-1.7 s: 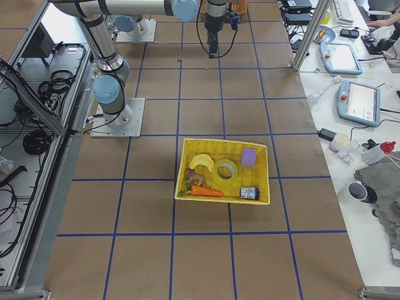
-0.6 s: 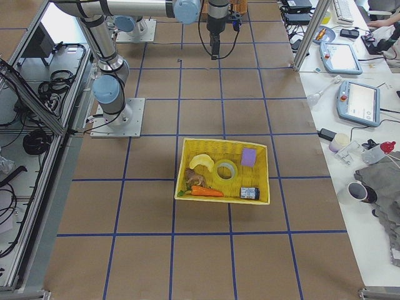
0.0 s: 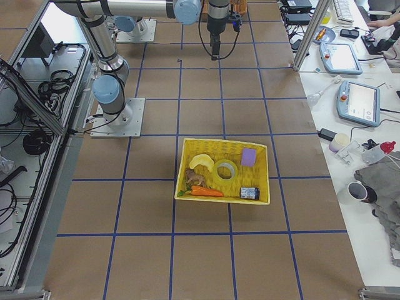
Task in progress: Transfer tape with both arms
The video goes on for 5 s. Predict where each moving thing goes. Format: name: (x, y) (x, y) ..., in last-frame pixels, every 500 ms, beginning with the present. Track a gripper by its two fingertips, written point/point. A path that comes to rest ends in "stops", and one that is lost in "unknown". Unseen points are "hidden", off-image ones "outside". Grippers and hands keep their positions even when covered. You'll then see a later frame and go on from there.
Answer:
robot's right gripper: (213, 47)/(214, 60) (212, 47)/(214, 60) (212, 47)/(214, 60) (212, 48)/(213, 60) (212, 48)/(213, 60) (212, 47)/(213, 60) (212, 46)/(213, 59) (211, 46)/(213, 59) (215, 55)/(218, 68) (217, 99)/(222, 116) (218, 140)/(224, 159)

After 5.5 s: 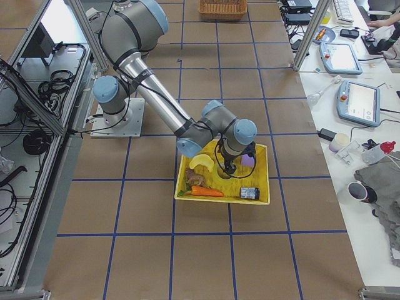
yellow tape roll: (225, 171) (225, 169) (224, 167) (225, 150) (227, 116) (230, 82) (230, 66) (227, 63) stops
robot's left gripper: outside outside outside outside outside outside outside outside outside outside/(217, 5) (215, 32)/(223, 38)
robot's right gripper: (220, 153)/(225, 171) (216, 155)/(220, 169) (217, 160)/(218, 164) (221, 142)/(223, 146) (230, 103)/(231, 107) (229, 67)/(230, 69) (230, 57)/(230, 60) (226, 57)/(226, 59) (225, 50)/(225, 58) (230, 47)/(230, 58) (226, 52)/(227, 64)

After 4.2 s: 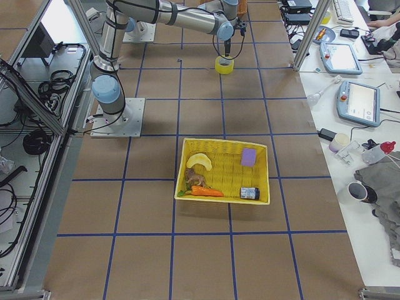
yellow tape roll: (224, 65) (224, 65) (224, 65) (225, 60) (228, 49) (230, 38) hidden hidden hidden hidden hidden
robot's left gripper: outside (217, 16)/(222, 22) (214, 43)/(223, 50) (216, 53)/(225, 59) (220, 59)/(223, 62) (226, 42)/(228, 44) (226, 6)/(226, 8) outside outside outside/(221, 3) outside
robot's right gripper: (227, 46)/(227, 56) (230, 49)/(230, 61) (221, 53)/(222, 66) (216, 52)/(217, 65) (215, 49)/(215, 61) (220, 46)/(221, 58) (219, 46)/(219, 58) (214, 46)/(214, 58) stops

